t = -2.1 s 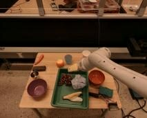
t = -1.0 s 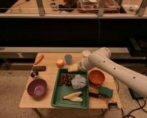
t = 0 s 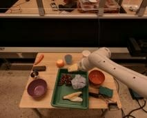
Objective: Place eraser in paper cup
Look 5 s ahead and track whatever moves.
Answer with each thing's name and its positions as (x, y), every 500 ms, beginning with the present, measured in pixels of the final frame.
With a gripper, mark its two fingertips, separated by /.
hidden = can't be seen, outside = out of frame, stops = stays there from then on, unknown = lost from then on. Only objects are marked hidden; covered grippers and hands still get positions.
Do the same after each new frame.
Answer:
robot's right gripper: (83, 69)/(69, 70) (80, 63)/(66, 66) (72, 56)/(58, 63) (68, 52)/(57, 61) (56, 47)/(49, 59) (52, 46)/(47, 59) (44, 48)/(42, 62) (41, 53)/(41, 66) (42, 56)/(42, 68) (40, 59)/(39, 71) (41, 61)/(41, 73)

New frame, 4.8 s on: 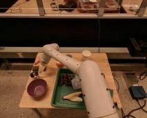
black eraser: (39, 69) (39, 69) (40, 68) (42, 65) (46, 61) (58, 56) (68, 55) (70, 56) (74, 54) (75, 50) (75, 50)
robot's right gripper: (41, 60)/(40, 72) (42, 61)/(41, 73) (42, 63)/(41, 73) (43, 67)/(43, 69) (49, 62)/(49, 62) (62, 57)/(62, 58) (72, 58)/(72, 58) (74, 59)/(74, 60) (75, 57)/(75, 58) (79, 52)/(78, 53) (78, 53)/(78, 53)

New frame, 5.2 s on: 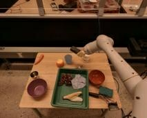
black eraser: (76, 51) (86, 55) (98, 59) (105, 62) (106, 62) (105, 60) (103, 58) (100, 50) (97, 47) (93, 46) (90, 47)
robot's right gripper: (79, 54)/(79, 54) (87, 58)/(87, 58) (99, 61)/(99, 62) (107, 66)/(107, 66) (107, 65)/(106, 65) (106, 63)/(105, 63) (105, 61)/(104, 61) (101, 52)/(101, 52) (97, 49)/(96, 50) (96, 49)/(95, 49) (92, 50)/(91, 51)

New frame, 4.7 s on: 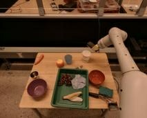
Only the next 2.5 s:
black eraser: (92, 45) (88, 48) (87, 49) (86, 50) (86, 50) (86, 51)
robot's right gripper: (94, 49)/(94, 50) (91, 51)/(90, 51) (89, 52)/(89, 52) (88, 53)/(88, 53) (88, 54)/(87, 54) (88, 54)/(87, 55)

